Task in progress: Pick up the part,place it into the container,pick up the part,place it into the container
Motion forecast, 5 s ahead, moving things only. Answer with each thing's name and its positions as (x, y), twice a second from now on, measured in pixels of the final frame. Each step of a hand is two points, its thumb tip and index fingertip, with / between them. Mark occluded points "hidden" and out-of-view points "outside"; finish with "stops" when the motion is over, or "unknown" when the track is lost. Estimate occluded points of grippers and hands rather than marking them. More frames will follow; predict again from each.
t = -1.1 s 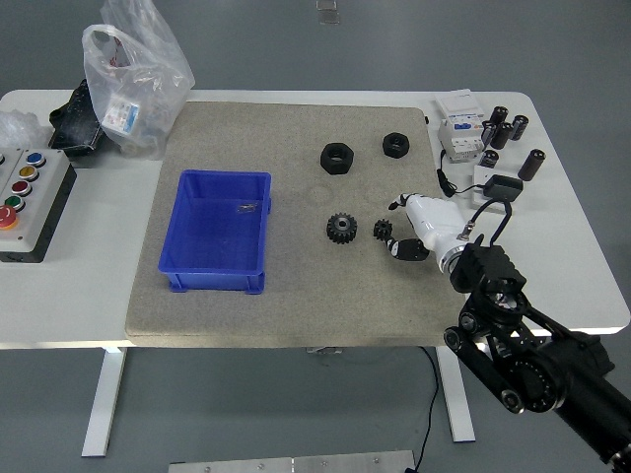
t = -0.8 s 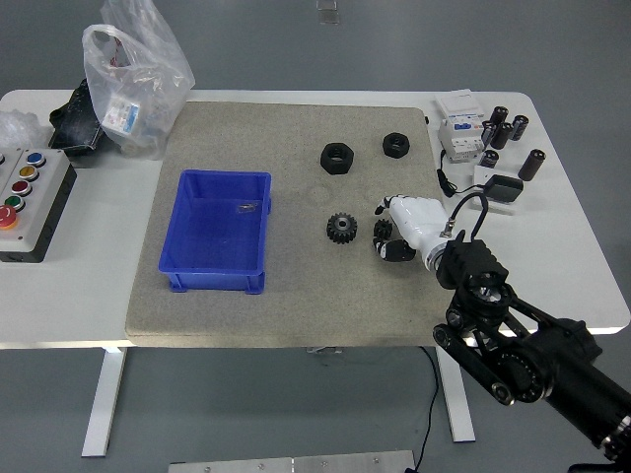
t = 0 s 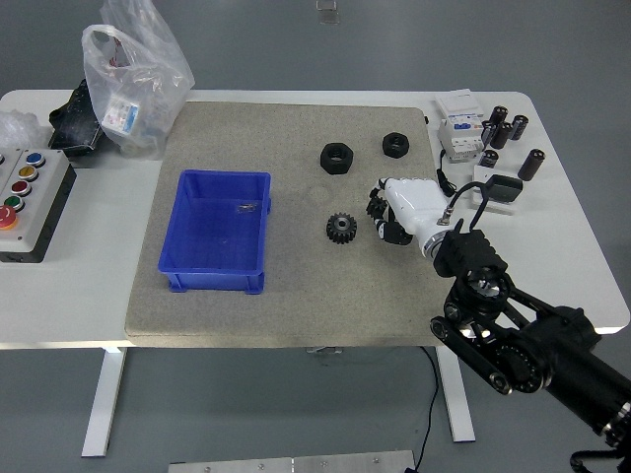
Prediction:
small black gear: (377, 208) (234, 190) (207, 243) (201, 235) (207, 219) stops
large black gear: (341, 229) hidden (341, 229) (341, 229) hidden (341, 229) (341, 229) (338, 236) (329, 226) (255, 232) (233, 240)
white and black robot hand: (376, 217)/(371, 196) (243, 205)/(225, 175) (221, 250)/(202, 225) (246, 228)/(225, 207) (298, 210)/(286, 185) (332, 251)/(340, 193) (325, 264)/(339, 199) (325, 252)/(331, 220) (314, 240)/(319, 209) (246, 252)/(242, 215) (227, 262)/(217, 221)

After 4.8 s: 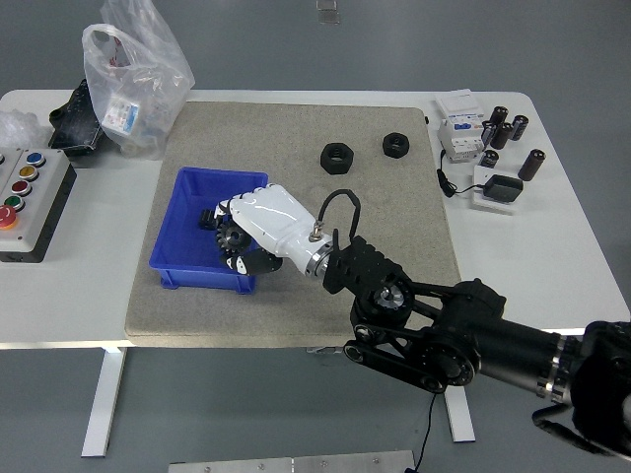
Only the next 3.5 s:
large black gear: (233, 237) (235, 244) (226, 257) (182, 258) stops
white and black robot hand: (224, 260)/(217, 219) (232, 265)/(217, 225) (233, 259)/(213, 217) (227, 219)/(212, 179) (352, 187)/(358, 154) (426, 197)/(425, 172) (464, 208)/(466, 186) (465, 211)/(468, 190)

